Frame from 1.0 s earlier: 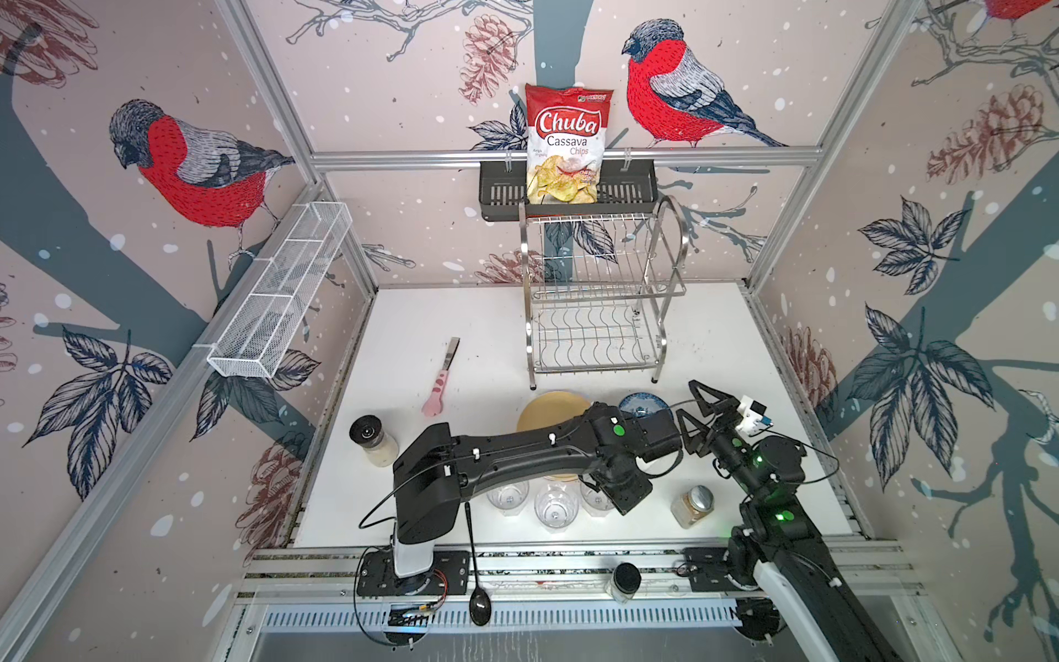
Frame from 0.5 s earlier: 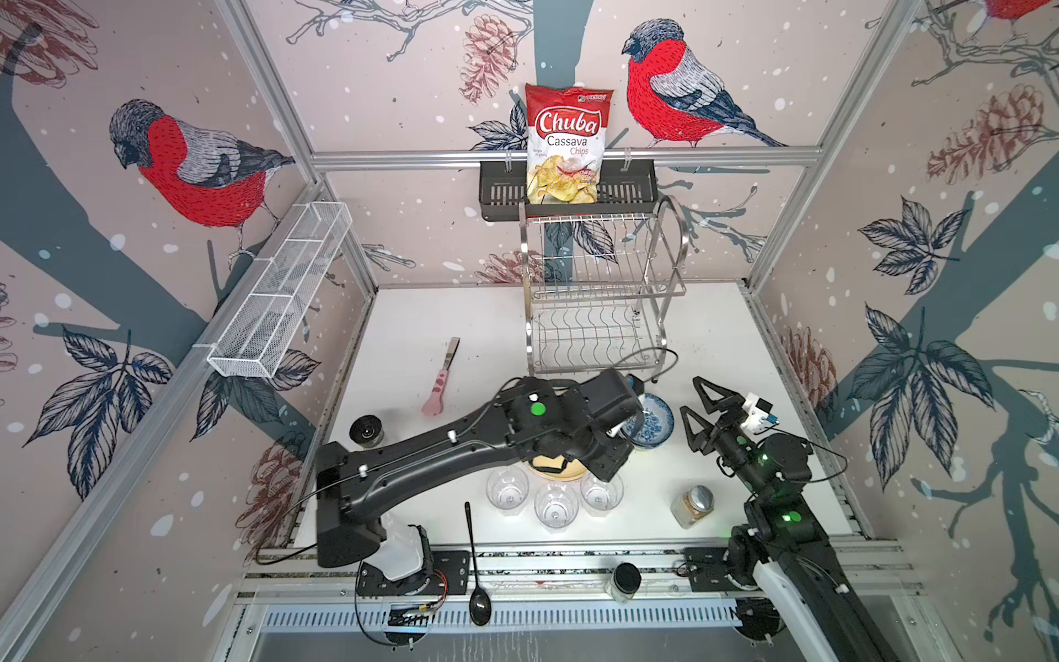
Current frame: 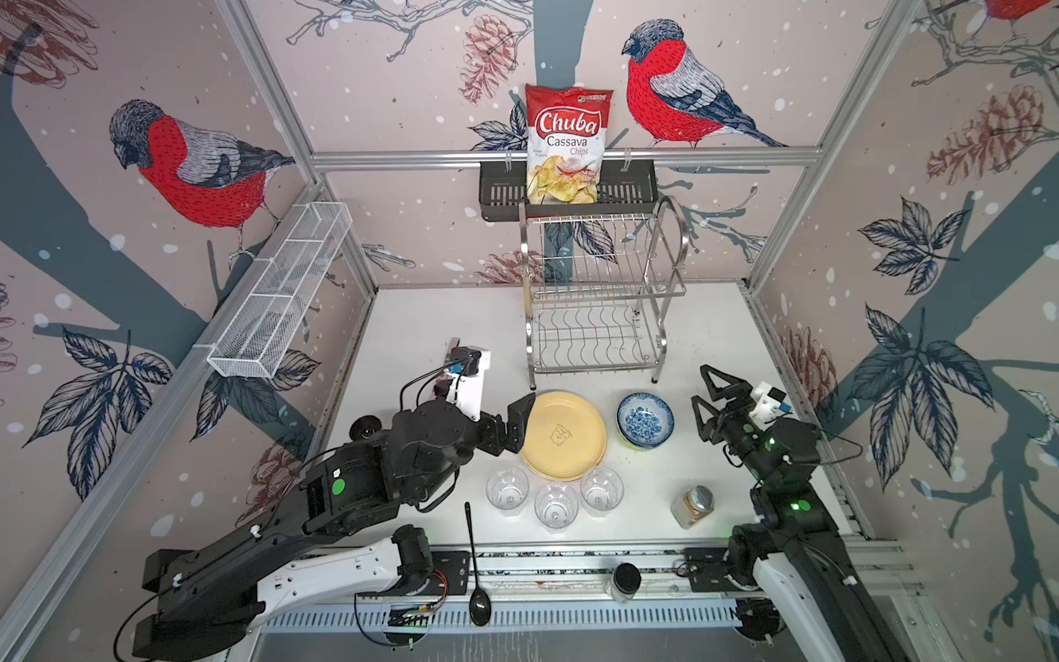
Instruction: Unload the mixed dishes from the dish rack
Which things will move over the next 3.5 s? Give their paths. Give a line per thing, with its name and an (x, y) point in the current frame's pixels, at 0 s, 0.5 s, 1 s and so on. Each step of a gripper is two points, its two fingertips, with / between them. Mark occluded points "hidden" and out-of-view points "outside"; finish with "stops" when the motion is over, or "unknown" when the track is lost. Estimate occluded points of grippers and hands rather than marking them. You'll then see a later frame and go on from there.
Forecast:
robot's left gripper: (485, 378)/(534, 395) (460, 377)/(511, 382) (426, 378)/(474, 371) (402, 390)/(446, 379) (417, 375)/(460, 373) (400, 382)/(443, 374) (397, 377)/(439, 367) (396, 378)/(438, 367)
robot's right gripper: (703, 366)/(694, 396) (717, 341)/(720, 369) (719, 353)/(749, 371) (712, 375)/(750, 389) (710, 374)/(752, 388) (709, 371)/(751, 383) (706, 364)/(747, 374) (705, 362)/(746, 373)

